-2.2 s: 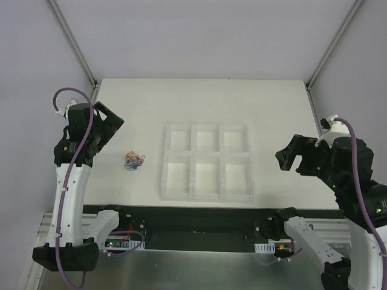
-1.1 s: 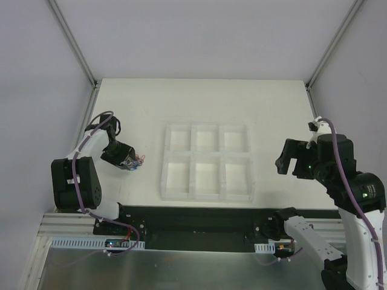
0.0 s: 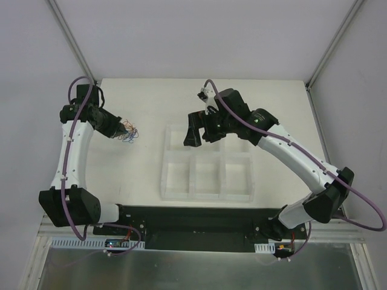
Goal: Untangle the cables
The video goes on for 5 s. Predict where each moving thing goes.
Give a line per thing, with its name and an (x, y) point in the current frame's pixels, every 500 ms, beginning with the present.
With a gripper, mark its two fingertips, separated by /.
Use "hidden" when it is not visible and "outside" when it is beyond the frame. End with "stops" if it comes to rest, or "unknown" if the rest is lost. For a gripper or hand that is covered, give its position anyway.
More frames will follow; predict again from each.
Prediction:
blue cable: (129, 136) (145, 111) (187, 110) (202, 112) (208, 114) (209, 115) (209, 115) (209, 115) (209, 115) (211, 115) (212, 109)
red-orange cable: (128, 129) (145, 110) (187, 109) (202, 110) (208, 109) (207, 109) (207, 109) (206, 109) (206, 110) (210, 109) (214, 108)
dark purple cable: (129, 132) (146, 111) (188, 110) (202, 112) (208, 111) (209, 112) (208, 112) (207, 111) (207, 112) (211, 111) (215, 109)
yellow cable: (126, 130) (144, 110) (186, 109) (201, 110) (207, 109) (206, 111) (206, 110) (205, 109) (205, 110) (209, 110) (214, 109)
robot's left gripper: (125, 132)/(126, 131) (146, 103)/(146, 102) (188, 99)/(188, 98) (204, 104)/(205, 103) (206, 110)/(206, 108) (206, 109)/(208, 100) (206, 105)/(207, 97) (198, 103)/(199, 97) (198, 105)/(199, 98) (203, 111)/(204, 103) (211, 109)/(213, 103)
robot's right gripper: (185, 143)/(202, 137) (208, 130)/(226, 129) (215, 117)/(231, 125) (213, 106)/(224, 115) (211, 103)/(220, 109) (211, 105)/(222, 113) (211, 103)/(218, 108) (210, 102)/(217, 104) (204, 104)/(211, 104) (211, 109)/(211, 109) (210, 98)/(210, 98)

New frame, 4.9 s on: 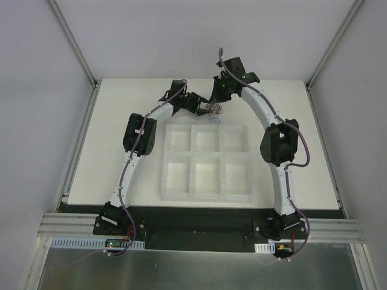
blue cable: (213, 115) (213, 76) (234, 76) (238, 122) (237, 136) (235, 139) (234, 143) stops
red-orange cable: (214, 108) (211, 105) (186, 103) (157, 113) (147, 132) (143, 146) (140, 154) (140, 153) (140, 153) (139, 153) (139, 150)
dark purple cable: (215, 109) (212, 107) (188, 104) (158, 114) (149, 134) (144, 150) (141, 158) stops
yellow cable: (214, 109) (210, 106) (186, 103) (156, 113) (147, 133) (143, 148) (139, 155) stops
robot's left gripper: (211, 110)/(213, 103) (209, 105)/(209, 104) (177, 99)/(177, 99) (151, 109)/(151, 108) (145, 131)/(145, 130) (141, 146)/(143, 145) (132, 152)/(139, 148) (129, 152)/(139, 148) (135, 145)/(142, 143) (137, 146)/(138, 146) (134, 135)/(134, 135)
robot's right gripper: (211, 102)/(211, 102) (217, 58)/(217, 58) (243, 52)/(243, 52) (243, 110)/(243, 110) (240, 120)/(240, 120) (240, 123)/(240, 123) (235, 130)/(240, 131) (216, 142)/(221, 141) (221, 138)/(231, 137) (222, 140)/(232, 140) (211, 138)/(220, 137)

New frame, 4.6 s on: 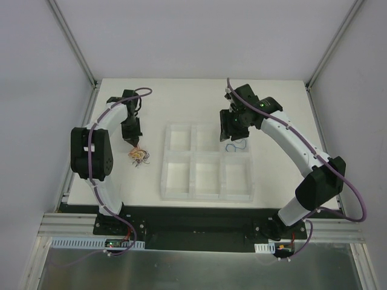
red-orange cable: (138, 153) (139, 149) (134, 140) (129, 131) (133, 136) (136, 136) (139, 131) (142, 125) (146, 100) (147, 94) (167, 100)
dark purple cable: (140, 158) (140, 155) (138, 148) (137, 141) (142, 149) (144, 157) (144, 158) (147, 153) (154, 140) (154, 152) (153, 158)
yellow cable: (138, 155) (141, 152) (141, 145) (141, 142) (144, 154) (145, 163) (145, 164) (151, 155) (154, 151) (154, 163) (155, 169)
robot's left gripper: (135, 145)/(136, 145) (134, 135)/(135, 135) (125, 112)/(125, 112) (123, 114)/(123, 113) (122, 105)/(123, 104) (123, 105)/(124, 105) (114, 148)/(129, 135) (133, 162)/(147, 149) (131, 161)/(141, 151) (125, 151)/(137, 139) (135, 153)/(145, 141)
robot's right gripper: (221, 140)/(231, 139) (210, 138)/(219, 137) (205, 138)/(213, 137) (180, 130)/(188, 128) (140, 134)/(146, 129) (134, 135)/(134, 135) (138, 115)/(138, 115) (134, 111)/(134, 111) (135, 78)/(135, 78) (145, 61)/(145, 61) (158, 80)/(158, 80)

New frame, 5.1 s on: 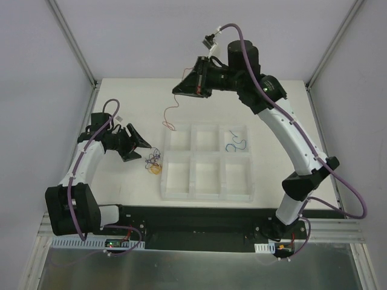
red-orange cable: (176, 105) (203, 119) (224, 133) (240, 161) (237, 181) (236, 187) (237, 184) (237, 184) (237, 183) stops
robot's left gripper: (141, 155)/(150, 146) (150, 154)/(157, 148) (151, 161)/(153, 160) (145, 158)/(147, 156) (145, 158)/(147, 156) (142, 160)/(149, 156) (140, 161)/(146, 158) (140, 162)/(146, 159) (139, 164)/(147, 160) (139, 164)/(147, 161) (142, 158)/(147, 156)
robot's right gripper: (174, 91)/(174, 91) (209, 112)/(209, 112) (221, 116)/(221, 116) (241, 145)/(241, 145) (237, 167)/(237, 167) (236, 178)/(236, 178) (233, 168)/(244, 166) (240, 172)/(242, 172) (237, 184)/(238, 184) (226, 154)/(236, 152) (219, 153)/(229, 150)

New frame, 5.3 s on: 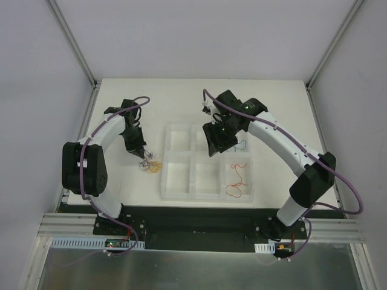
dark purple cable: (147, 161) (142, 154) (140, 149) (143, 149) (130, 123) (101, 124) (101, 128) (107, 129) (107, 127) (106, 127) (103, 126)
yellow cable: (154, 166) (148, 162) (144, 158) (152, 165) (152, 165) (132, 172) (125, 181) stops
robot's left gripper: (143, 157)/(144, 157) (139, 146)/(140, 146) (138, 141)/(138, 140) (139, 129)/(140, 129) (118, 87)/(118, 86) (65, 77)/(66, 76) (78, 73)/(79, 72) (81, 74)/(82, 74) (83, 76)/(84, 75) (77, 74)/(78, 73) (72, 74)/(73, 73)
robot's right gripper: (211, 155)/(220, 152) (171, 144)/(177, 145) (144, 151)/(151, 153) (137, 144)/(143, 146) (137, 146)/(142, 148) (137, 136)/(145, 140) (137, 138)/(146, 133) (121, 160)/(131, 152) (115, 142)/(122, 139) (113, 135)/(123, 131) (123, 157)/(134, 149)

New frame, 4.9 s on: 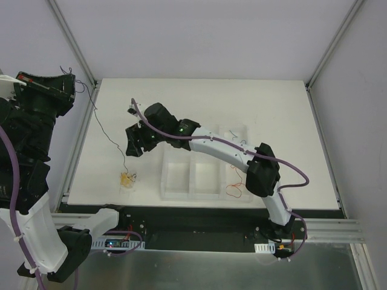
dark purple cable: (103, 126) (103, 126) (102, 124) (111, 115) (136, 143) (144, 146) (147, 138) (146, 134) (143, 129) (138, 122) (133, 111)
yellow cable: (126, 179) (126, 177) (124, 164) (124, 137) (144, 167) (147, 163) (149, 152) (148, 148) (149, 140) (145, 145) (141, 129)
robot's left gripper: (72, 74)/(73, 73) (74, 75)/(75, 74) (79, 84)/(80, 84) (92, 108)/(92, 107) (116, 118)/(116, 118) (119, 129)/(134, 119) (132, 170)/(145, 159) (143, 161)/(153, 150) (148, 141)/(150, 140) (145, 157)/(146, 157) (138, 154)/(146, 143)
robot's right gripper: (127, 154)/(137, 147) (110, 154)/(119, 148) (112, 134)/(112, 134) (120, 114)/(120, 114) (142, 143)/(142, 143) (144, 132)/(144, 132) (145, 128)/(145, 128) (142, 124)/(142, 124) (141, 121)/(141, 121) (133, 99)/(133, 99) (134, 89)/(134, 89)

